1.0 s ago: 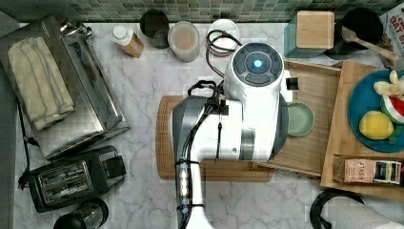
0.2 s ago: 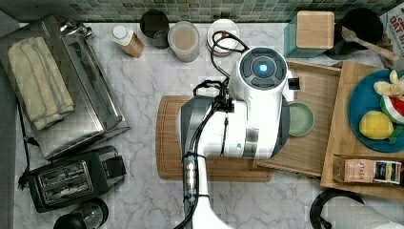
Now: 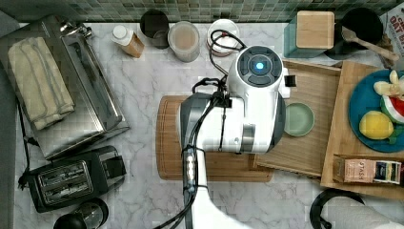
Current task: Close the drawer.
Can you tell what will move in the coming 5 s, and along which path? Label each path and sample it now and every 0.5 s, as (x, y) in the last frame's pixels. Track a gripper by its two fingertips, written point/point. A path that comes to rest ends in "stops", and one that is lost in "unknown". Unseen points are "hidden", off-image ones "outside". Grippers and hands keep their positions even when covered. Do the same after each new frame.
gripper: (241, 100)/(236, 95) (227, 97)/(223, 94) (219, 93)/(214, 90) (221, 92)/(216, 91) (225, 101)/(220, 100) (230, 96)/(225, 95) (240, 90)/(235, 89) (253, 94)/(248, 92) (253, 97)/(249, 96) (252, 101)/(247, 99) (255, 102)/(251, 101)

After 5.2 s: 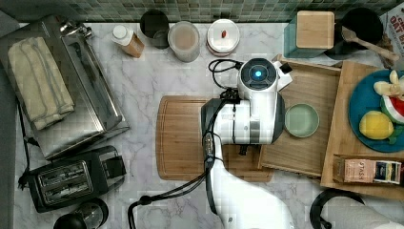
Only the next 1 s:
gripper: (257, 102)/(252, 101) (263, 103)/(257, 103) (272, 111)/(267, 110)

